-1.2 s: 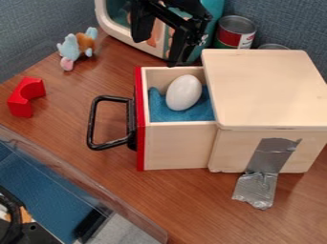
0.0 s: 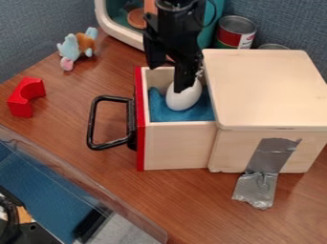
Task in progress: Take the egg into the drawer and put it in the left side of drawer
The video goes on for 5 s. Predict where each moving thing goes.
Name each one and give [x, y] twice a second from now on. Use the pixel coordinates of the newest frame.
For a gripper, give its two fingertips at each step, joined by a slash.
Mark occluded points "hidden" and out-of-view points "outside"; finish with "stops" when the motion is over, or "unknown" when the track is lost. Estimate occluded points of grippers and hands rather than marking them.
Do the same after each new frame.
white egg: [183, 93] [183, 93] [183, 93] [182, 93] [181, 88] [181, 75] [164, 43] [130, 33] [120, 55] [120, 71] [128, 73]
wooden drawer with red front: [171, 119] [171, 119] [171, 119] [168, 116] [166, 113] stops
black robot gripper: [155, 67]/[180, 91] [170, 82]/[193, 107] [172, 83]/[193, 110] [168, 87]/[191, 113] [167, 85]/[191, 109] [168, 72]/[194, 94] [150, 44]/[178, 62] [115, 37]/[144, 50] [104, 58]/[133, 70] [104, 71]/[131, 84] [103, 61]/[133, 77]

